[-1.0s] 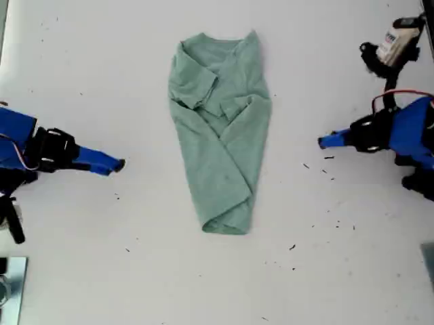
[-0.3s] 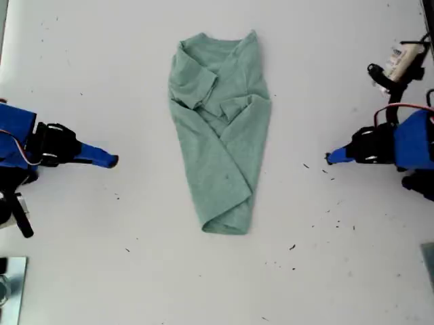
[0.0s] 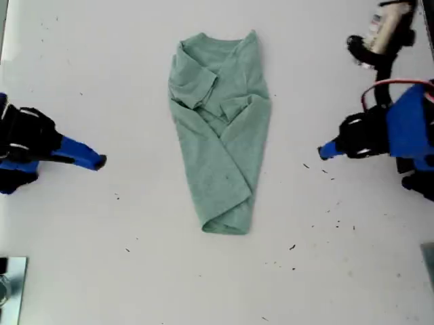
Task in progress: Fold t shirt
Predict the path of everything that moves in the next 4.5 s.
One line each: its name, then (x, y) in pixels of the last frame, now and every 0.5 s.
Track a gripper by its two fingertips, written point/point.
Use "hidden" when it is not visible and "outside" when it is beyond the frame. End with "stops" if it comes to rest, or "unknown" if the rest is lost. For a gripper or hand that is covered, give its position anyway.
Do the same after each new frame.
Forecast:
green t-shirt: (221, 125) (221, 125) (221, 125) (220, 143) (220, 160) (219, 174) (213, 145) (210, 130) stops
robot's left gripper: (116, 168)/(116, 168) (139, 181)/(130, 180) (177, 199)/(157, 191) (206, 203)/(186, 196) (214, 213)/(214, 213) (212, 270)/(212, 269) (219, 150)/(219, 150) (143, 80)/(124, 87) (120, 143)/(110, 148) (117, 173)/(109, 173)
robot's right gripper: (326, 151)/(324, 151) (295, 159)/(281, 162) (274, 183)/(246, 193) (256, 202)/(235, 211) (253, 210)/(252, 210) (258, 237)/(258, 238) (227, 109)/(225, 110) (307, 41)/(276, 39) (342, 104)/(334, 102) (335, 133)/(330, 133)

